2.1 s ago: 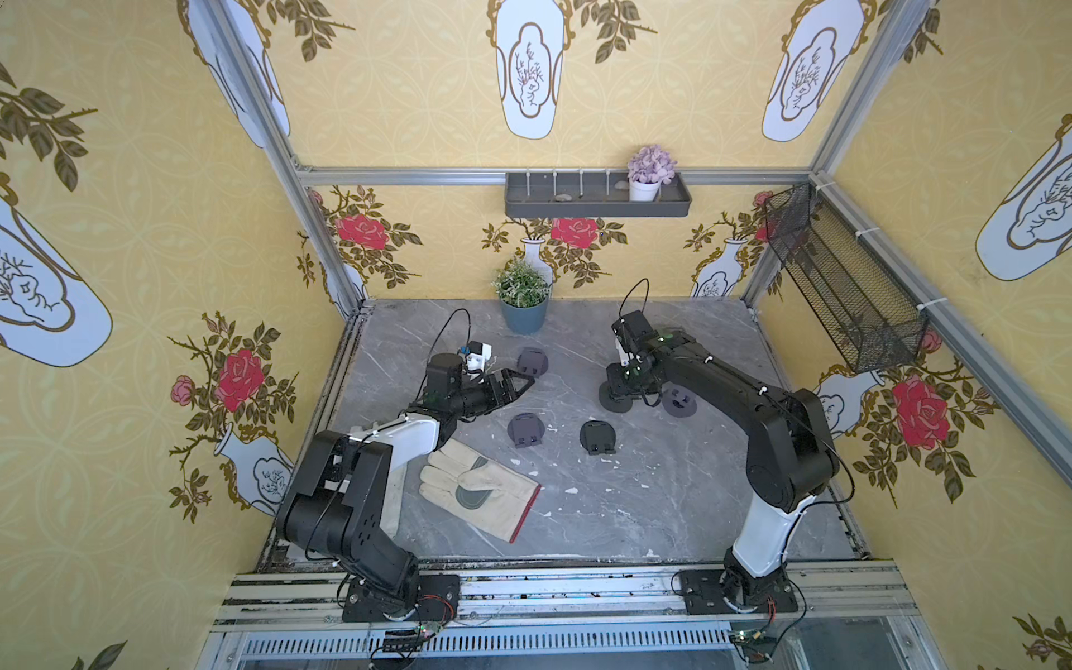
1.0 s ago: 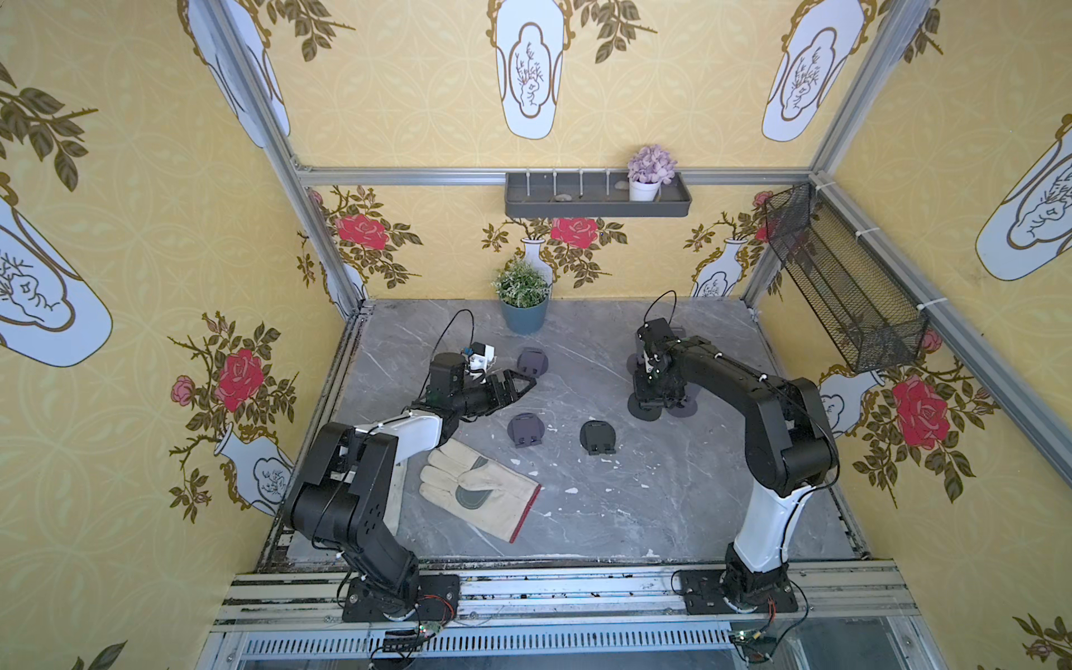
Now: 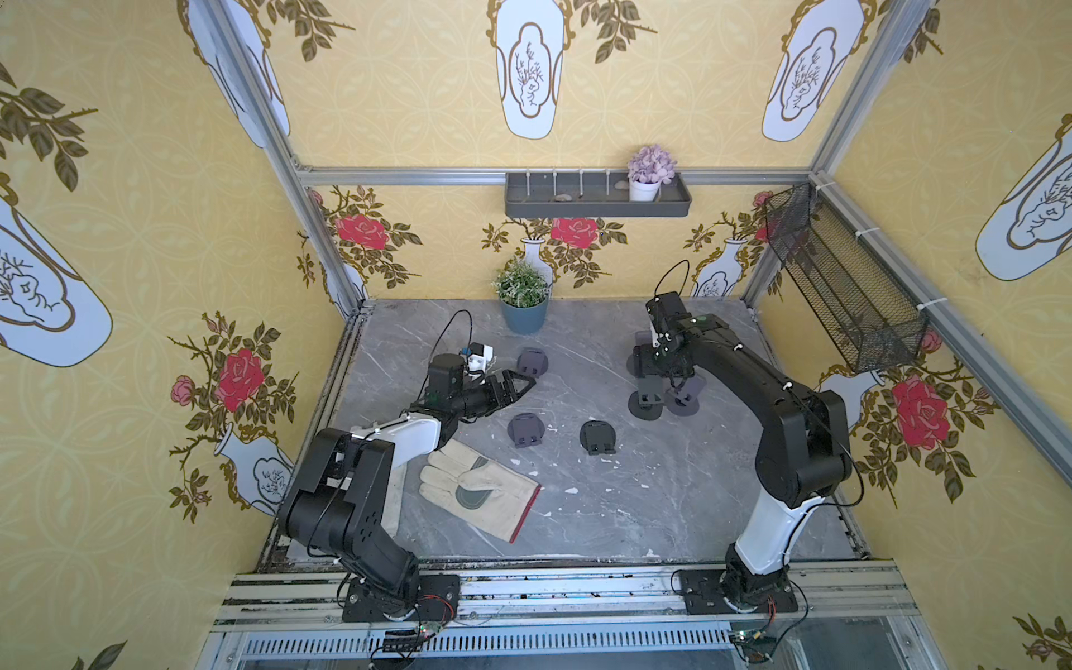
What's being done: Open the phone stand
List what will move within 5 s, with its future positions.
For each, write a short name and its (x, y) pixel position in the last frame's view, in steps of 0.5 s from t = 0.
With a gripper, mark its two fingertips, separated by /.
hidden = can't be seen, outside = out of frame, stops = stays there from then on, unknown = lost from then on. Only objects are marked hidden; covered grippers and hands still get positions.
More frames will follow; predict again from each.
black round-base phone stand: (598, 437) (598, 437) (598, 437) (598, 437) (598, 437) (594, 427) (584, 407) (573, 397) (563, 395) (559, 392) (549, 390)
robot's left gripper: (513, 394)/(535, 382) (511, 397)/(536, 390) (499, 421)/(528, 419) (497, 433)/(526, 431) (496, 433)/(525, 431) (499, 424)/(529, 422) (514, 417)/(539, 411) (535, 401)/(548, 395) (542, 397)/(552, 392) (546, 392)/(554, 387) (551, 388)/(551, 388)
robot's right gripper: (638, 370)/(671, 370) (603, 375)/(644, 374) (578, 416)/(618, 415) (582, 448)/(622, 447) (588, 457)/(616, 456) (587, 448)/(611, 447) (580, 427)/(603, 427) (565, 417)/(588, 416) (559, 417)/(582, 415) (554, 411)/(577, 408) (549, 410)/(571, 406)

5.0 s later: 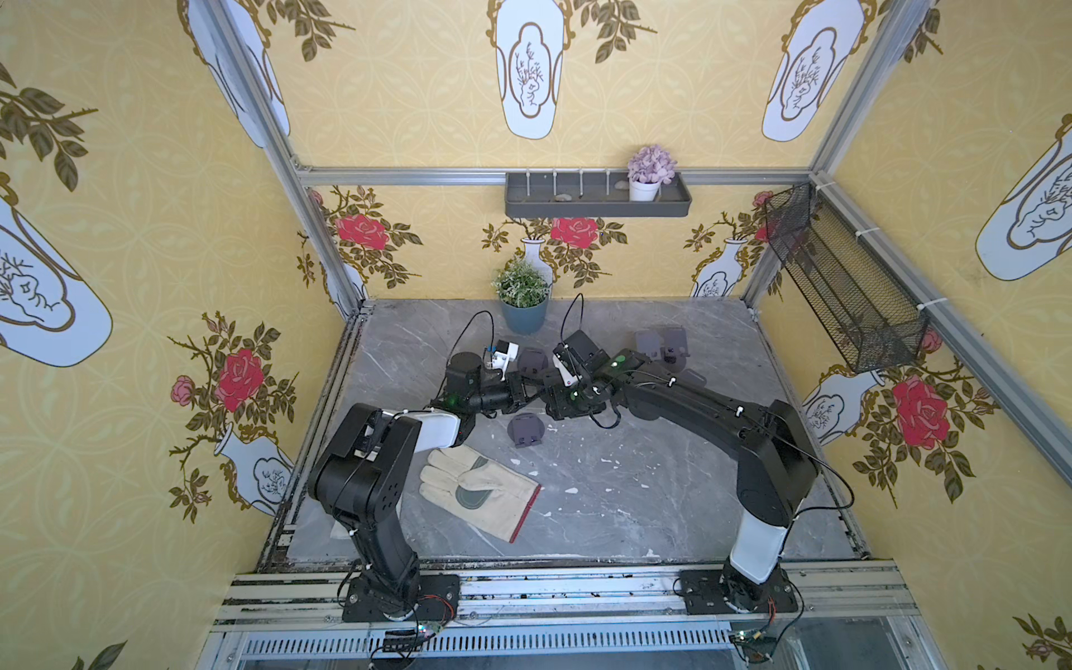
black round-base phone stand: (549, 390) (543, 393) (533, 397) (529, 401) (538, 402) (545, 403) (549, 401) (553, 399) (551, 397) (547, 395) (540, 392)
robot's left gripper: (551, 388)/(551, 388) (537, 388)/(539, 388) (536, 393)/(537, 393) (526, 404)/(527, 404) (533, 406)/(534, 407) (535, 406)/(536, 407) (535, 405)/(537, 405) (541, 401)/(542, 401) (536, 398)/(537, 398) stops
robot's right gripper: (549, 410)/(571, 406) (549, 403)/(571, 399) (550, 400)/(578, 395) (547, 385)/(582, 381) (537, 397)/(569, 393) (534, 398)/(559, 395) (538, 393)/(555, 391) (548, 380)/(567, 377) (552, 374)/(571, 372) (554, 375)/(574, 372) (543, 380)/(578, 376)

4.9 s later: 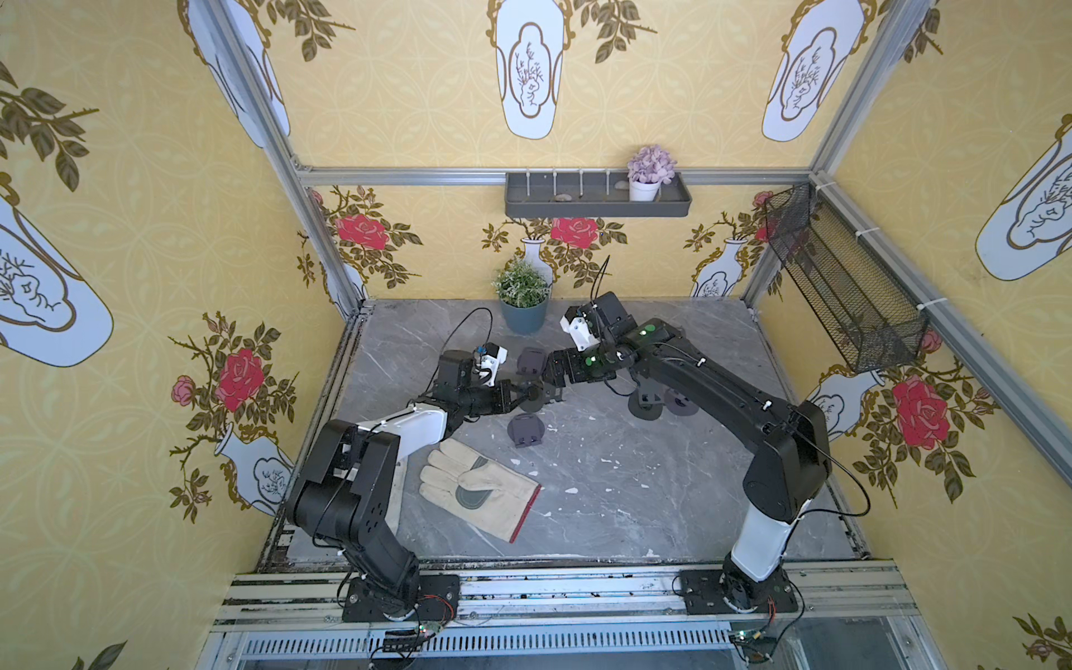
black round-base phone stand: (539, 392) (541, 392) (542, 390) (561, 376) (588, 358) (603, 352) (606, 355) stops
robot's left gripper: (527, 394)/(529, 394) (531, 395)/(532, 394) (533, 391)/(534, 391) (518, 384)/(542, 381) (512, 387)/(539, 386) (511, 391)/(538, 390) (513, 387)/(540, 385) (513, 386)/(540, 383) (508, 389)/(536, 386) (492, 408)/(522, 408) (477, 428)/(506, 425)
robot's right gripper: (544, 377)/(579, 373) (537, 382)/(571, 379) (540, 379)/(558, 377) (557, 370)/(576, 369) (580, 350)/(601, 348) (602, 349)/(623, 349) (600, 354)/(625, 353) (593, 344)/(629, 342) (578, 336)/(616, 333) (534, 386)/(572, 380) (510, 427)/(549, 416)

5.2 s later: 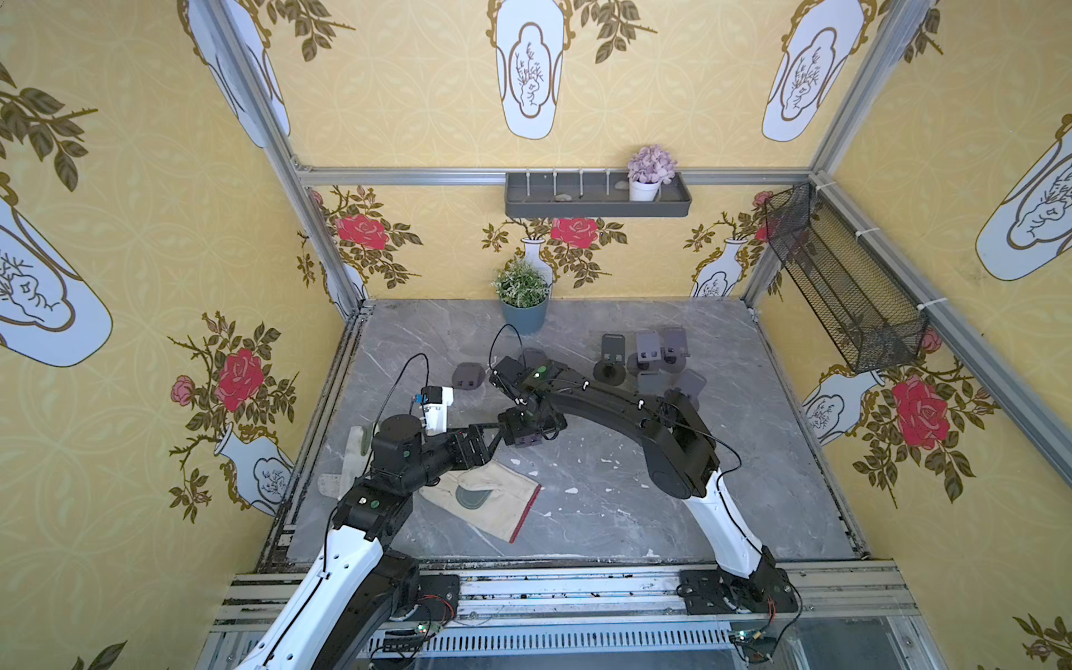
purple round-base phone stand: (526, 430) (526, 430) (530, 426) (540, 405) (547, 395) (547, 389) (543, 384) (539, 380) (537, 379) (536, 379) (533, 386)
robot's left gripper: (475, 430)/(505, 427) (475, 432)/(504, 427) (478, 431)/(507, 425) (489, 422)/(518, 414) (517, 404)/(528, 400) (530, 396)/(538, 391) (534, 396)/(541, 392) (541, 391)/(541, 390) (533, 392)/(534, 391) (529, 391)/(530, 392) (522, 394)/(523, 394)
robot's right gripper: (511, 438)/(547, 428) (518, 450)/(547, 441) (525, 445)/(546, 438) (539, 424)/(561, 420) (548, 412)/(570, 409) (548, 409)/(569, 406) (542, 408)/(564, 404) (537, 403)/(559, 399) (536, 405)/(557, 401) (542, 395)/(564, 389) (531, 402)/(568, 390)

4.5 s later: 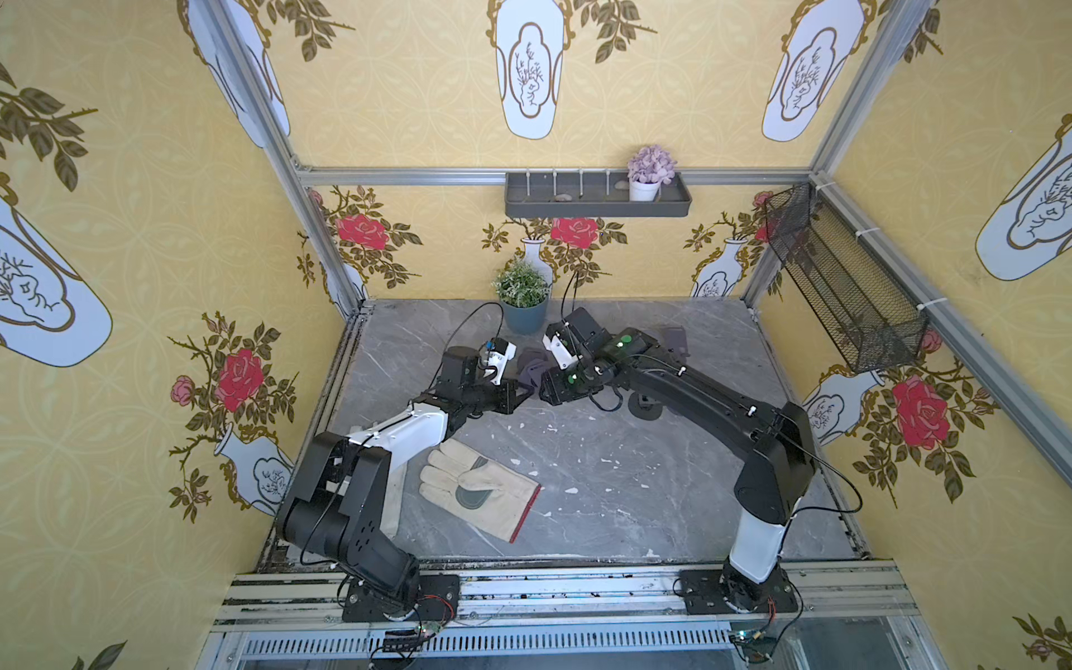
purple round-base phone stand: (536, 379) (533, 386) (534, 395) (547, 406) (552, 406) (555, 399) (557, 395) (553, 390) (555, 388) (565, 389) (574, 390)
robot's left gripper: (529, 391)/(530, 392) (522, 394)/(523, 394) (528, 410)/(528, 410) (537, 416)/(538, 417) (541, 415)/(542, 415) (544, 408)/(544, 408) (542, 403)/(543, 403) (542, 399)/(543, 399) (543, 398)/(544, 398) (543, 400)/(543, 400) (525, 391)/(551, 391)
robot's right gripper: (542, 395)/(564, 389) (531, 402)/(568, 390) (538, 388)/(574, 378) (536, 398)/(569, 387) (538, 399)/(558, 393) (543, 388)/(562, 382) (552, 377)/(573, 371) (547, 377)/(575, 370) (543, 388)/(579, 379) (546, 383)/(567, 379) (560, 380)/(582, 376)

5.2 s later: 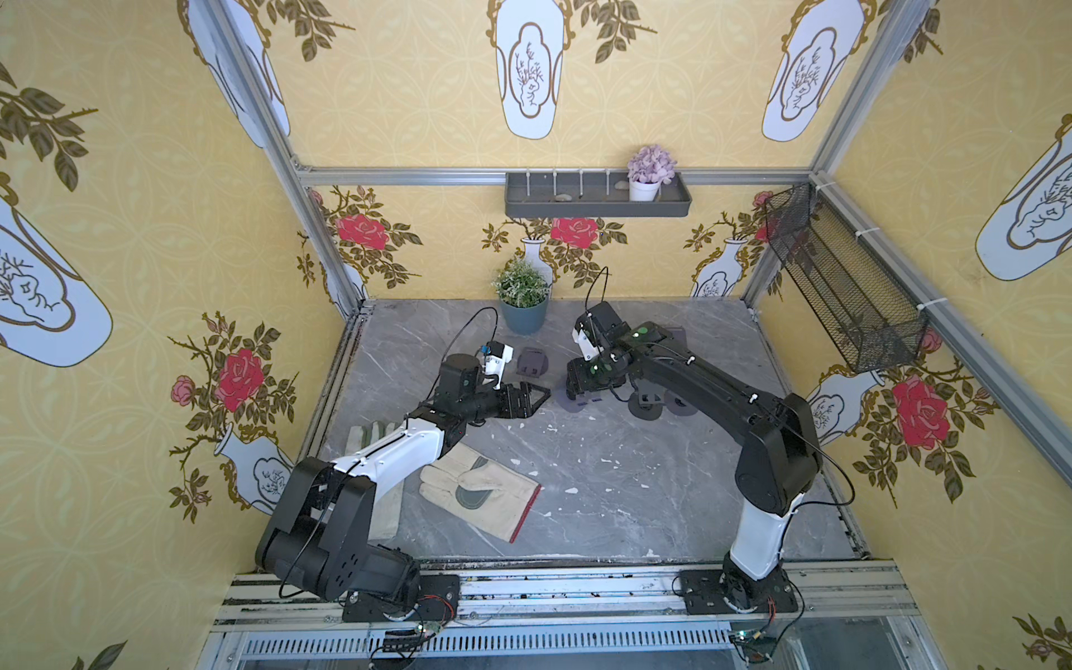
purple round-base phone stand: (578, 390) (595, 398) (607, 405) stops
dark gray round-base phone stand: hidden hidden hidden hidden hidden (469, 375) (469, 375) (469, 375) (471, 376) (482, 375) (504, 372)
robot's left gripper: (522, 393)/(550, 393) (521, 397)/(548, 398) (520, 402)/(547, 403) (520, 403)/(547, 403) (515, 368)/(546, 365) (464, 358)/(502, 353) (446, 381)/(483, 381) (449, 385)/(481, 386) (459, 386)/(476, 386) (470, 387)/(491, 386) (502, 384)/(517, 383)
robot's right gripper: (569, 386)/(591, 382) (587, 393)/(610, 391) (597, 399)/(620, 398) (592, 399)/(625, 399) (587, 383)/(627, 383) (582, 378)/(622, 379) (576, 377)/(616, 378) (576, 376)/(616, 377) (577, 372)/(616, 373) (563, 367)/(602, 369) (536, 368)/(568, 372)

